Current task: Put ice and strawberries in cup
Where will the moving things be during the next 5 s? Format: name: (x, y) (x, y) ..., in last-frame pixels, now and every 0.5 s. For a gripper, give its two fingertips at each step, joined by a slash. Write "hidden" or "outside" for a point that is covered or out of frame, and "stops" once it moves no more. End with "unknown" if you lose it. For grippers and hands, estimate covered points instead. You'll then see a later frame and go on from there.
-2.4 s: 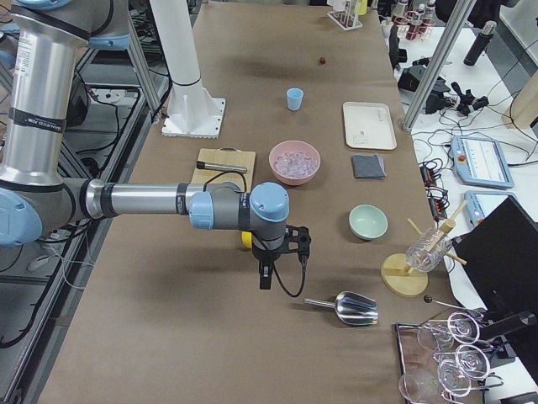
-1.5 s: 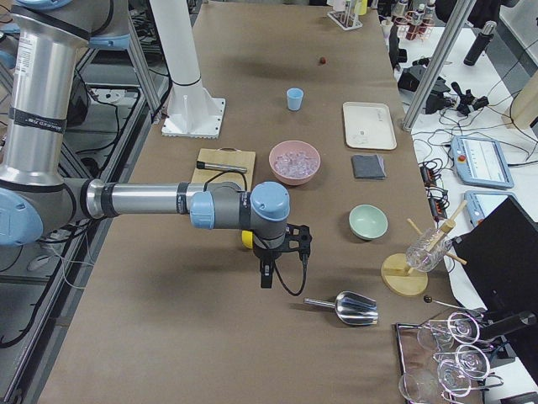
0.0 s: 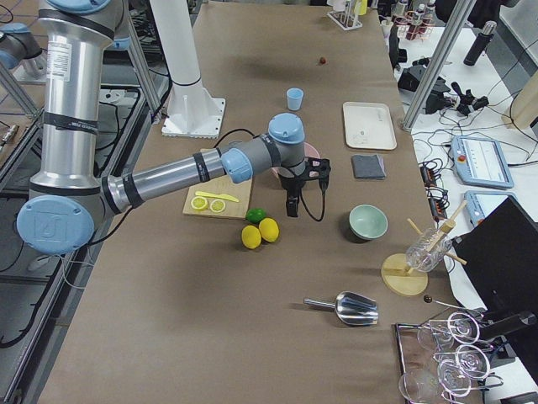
clear ice cube: hidden hidden hidden (279, 168) (279, 168) (279, 168) (279, 168) (287, 146) (295, 124) (300, 107) (297, 100)
robot's right gripper: (297, 191)/(295, 215) (303, 158)/(297, 177) (294, 149)/(290, 165) (283, 149)/(281, 165) (280, 153)/(279, 168) (281, 157)/(281, 170) (281, 162)/(281, 169) (287, 156)/(287, 161) (298, 127)/(297, 133) (305, 97)/(303, 102) (298, 88)/(296, 92)

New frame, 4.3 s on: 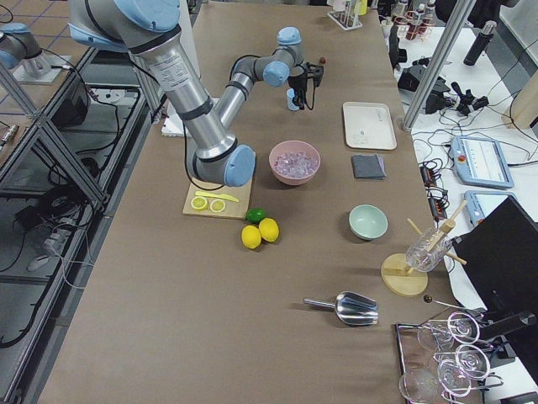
clear ice cube: (301, 109) (298, 102) (295, 96) (293, 92) hidden hidden hidden hidden hidden hidden hidden
robot's right gripper: (304, 104)/(302, 109) (301, 89)/(299, 93) (294, 88)/(292, 92) (302, 82)/(296, 94) (305, 99)/(302, 113) (307, 121)/(306, 137) (303, 147)/(303, 163) (301, 154)/(301, 168) (300, 155)/(300, 166) (302, 158)/(302, 163) (302, 159)/(303, 164)

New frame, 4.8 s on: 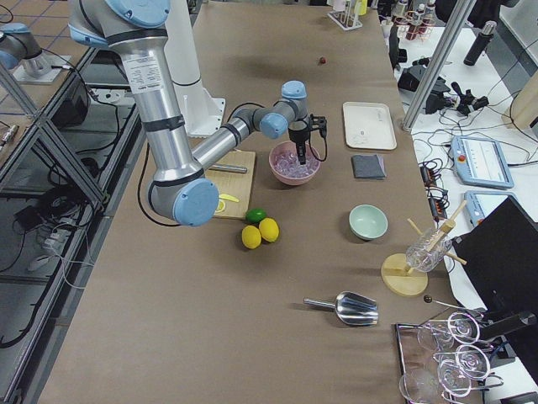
clear ice cube: (303, 164) (303, 152) (304, 139) (304, 127) (300, 114) (295, 100) (291, 88) hidden hidden hidden hidden
robot's right gripper: (302, 158)/(303, 164) (303, 159)/(303, 164) (307, 150)/(308, 155) (305, 122)/(304, 126) (296, 93)/(294, 97) (291, 85)/(289, 88) (294, 83)/(291, 88) (305, 81)/(298, 92) (304, 94)/(299, 107) (305, 117)/(304, 130) (304, 138)/(309, 150)

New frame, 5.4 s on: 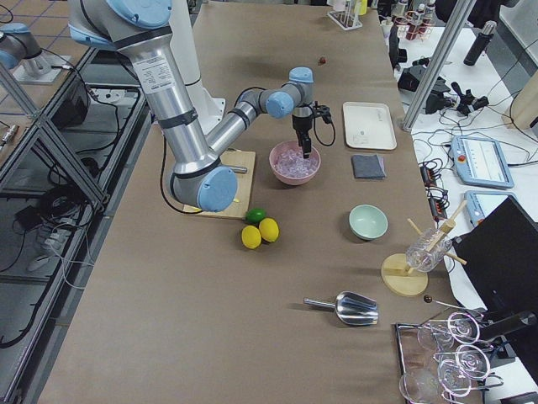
clear ice cube: (301, 162) (301, 162) (301, 162) (301, 162) (301, 161) (303, 155) (302, 129) (300, 104) (299, 89) hidden hidden
robot's right gripper: (301, 147)/(306, 158) (299, 151)/(303, 160) (298, 154)/(303, 163) (298, 156)/(302, 164) (299, 159)/(301, 162) (302, 152)/(304, 155) (303, 123)/(302, 127) (305, 96)/(303, 99) (297, 85)/(296, 88) stops

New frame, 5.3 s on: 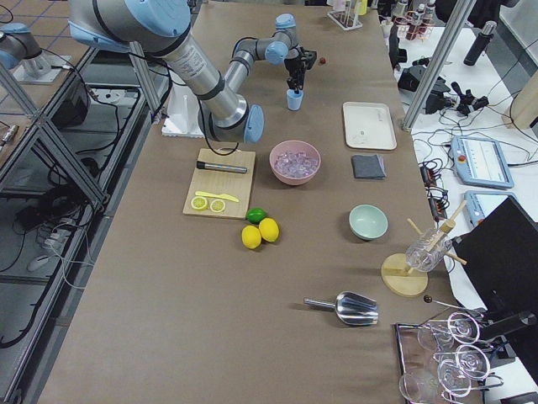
red strawberry: (322, 61) (322, 61) (322, 61) (322, 61) (322, 60) (322, 60) (323, 59) (313, 73) (303, 87) (296, 97) hidden
robot's left gripper: (311, 3)/(306, 5) (319, 20)/(312, 25) (327, 36)/(320, 43) (328, 47)/(322, 55) (327, 52)/(321, 61) (325, 58)/(321, 63) (324, 58)/(322, 60) (311, 70)/(310, 71) (302, 84)/(301, 84) (300, 86)/(299, 86) (305, 72)/(303, 72)
robot's right gripper: (301, 86)/(297, 93) (310, 94)/(302, 106) (315, 121)/(311, 135) (319, 144)/(320, 160) (319, 155)/(321, 173) (319, 156)/(322, 174) (319, 156)/(323, 174) (319, 157)/(322, 175) (319, 159)/(322, 177) (318, 169)/(322, 188) (311, 204)/(314, 226)

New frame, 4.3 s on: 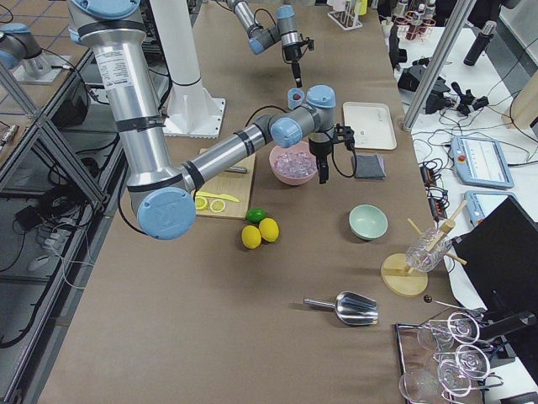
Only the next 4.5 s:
robot's left gripper: (300, 87)/(299, 87) (302, 79)/(300, 80) (313, 50)/(310, 52) (322, 20)/(316, 25) outside outside outside outside stops
robot's right gripper: (319, 164)/(322, 182) (317, 189)/(320, 210) (296, 240)/(298, 265) (290, 267)/(289, 295) (287, 272)/(286, 300) (287, 270)/(285, 298) stops

